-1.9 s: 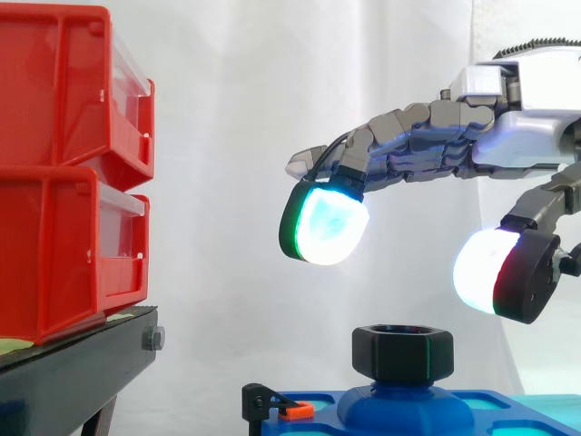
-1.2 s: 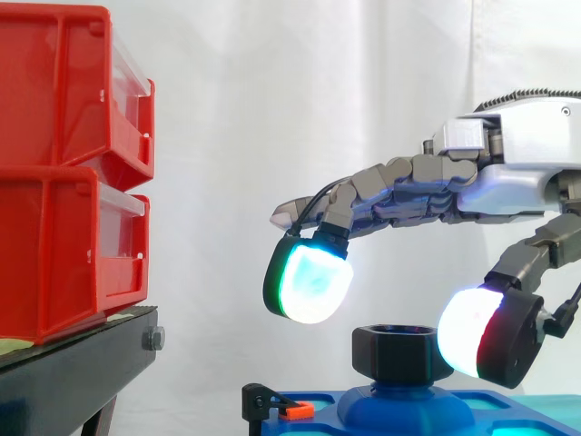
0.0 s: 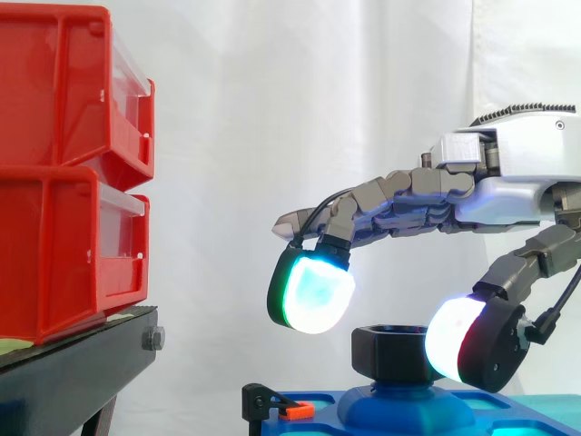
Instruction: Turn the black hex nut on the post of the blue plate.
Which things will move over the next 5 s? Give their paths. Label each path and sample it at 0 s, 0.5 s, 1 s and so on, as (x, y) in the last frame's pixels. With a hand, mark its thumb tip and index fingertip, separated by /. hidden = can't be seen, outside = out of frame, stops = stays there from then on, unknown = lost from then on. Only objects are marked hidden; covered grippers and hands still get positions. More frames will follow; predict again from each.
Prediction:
five-fingered robot hand: (441, 372)/(309, 331) (444, 371)/(313, 332) (450, 376)/(326, 342) (449, 370)/(330, 343) (475, 346)/(334, 343) (483, 343)/(338, 348) (498, 348)/(347, 352) (517, 342)/(367, 349) (537, 337)/(394, 350) (556, 320)/(413, 331) (577, 332)/(433, 347)

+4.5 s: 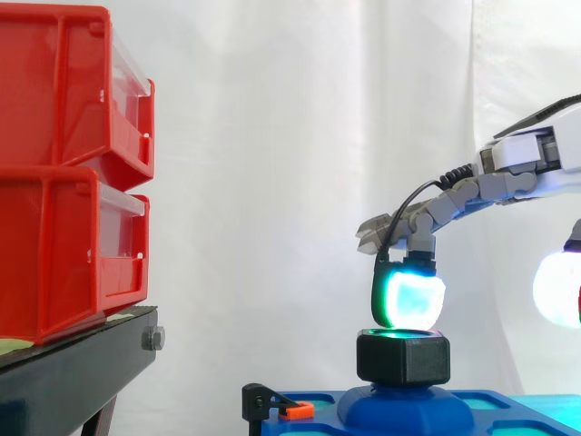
five-fingered robot hand: (556, 320)/(413, 331) (577, 332)/(433, 347) (579, 327)/(434, 326) (514, 293)/(376, 283) (464, 270)/(331, 253) (469, 291)/(334, 271) (459, 323)/(331, 299) (450, 351)/(324, 324) (439, 356)/(319, 329) (434, 360)/(316, 333) (437, 365)/(318, 335)

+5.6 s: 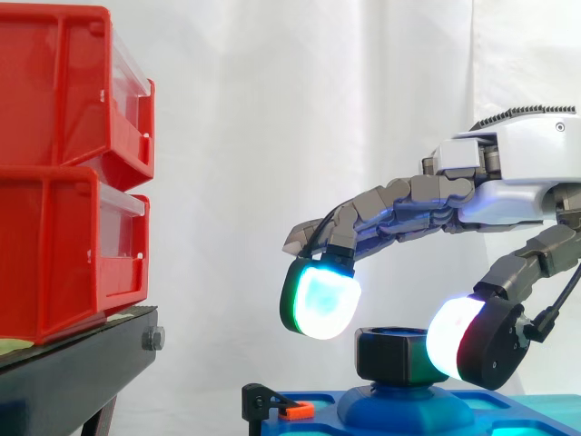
five-fingered robot hand: (441, 370)/(320, 337) (449, 375)/(328, 346) (453, 373)/(330, 346) (467, 365)/(333, 348) (481, 356)/(337, 352) (493, 359)/(342, 355) (510, 359)/(358, 353) (528, 353)/(381, 352) (547, 346)/(405, 349) (567, 330)/(429, 337) (565, 296)/(427, 301)

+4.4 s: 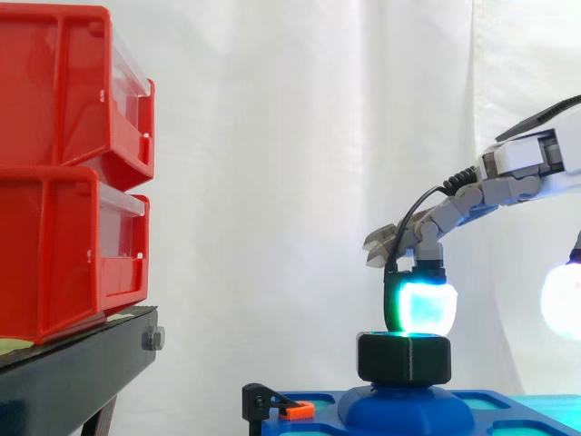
five-fingered robot hand: (564, 334)/(427, 342) (579, 311)/(437, 318) (509, 239)/(389, 233) (469, 269)/(343, 255) (458, 332)/(314, 297) (452, 346)/(313, 310) (445, 359)/(313, 323) (442, 366)/(313, 330) (441, 370)/(313, 333) (441, 374)/(314, 336) (442, 375)/(317, 338)

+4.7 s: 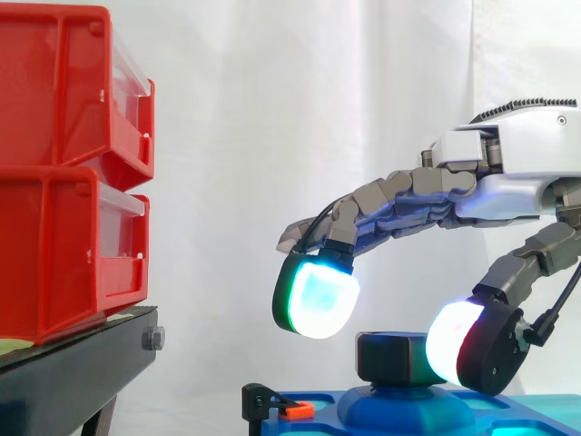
five-fingered robot hand: (440, 375)/(314, 337) (443, 375)/(319, 339) (445, 375)/(324, 341) (448, 375)/(328, 346) (452, 373)/(332, 347) (467, 374)/(332, 349) (483, 372)/(332, 350) (493, 379)/(332, 352) (503, 382)/(336, 352) (516, 377)/(351, 349) (531, 371)/(368, 345)

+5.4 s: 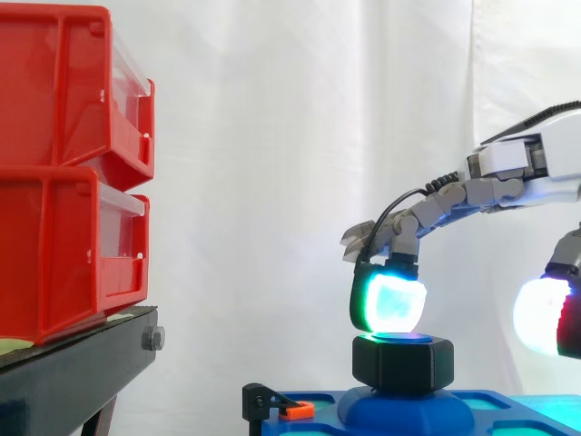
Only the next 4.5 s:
five-fingered robot hand: (536, 349)/(391, 337) (554, 350)/(413, 338) (535, 279)/(404, 261) (481, 270)/(350, 248) (469, 295)/(343, 266) (448, 354)/(325, 321) (443, 356)/(323, 322) (451, 360)/(329, 326) (445, 359)/(332, 330) (461, 363)/(331, 328)

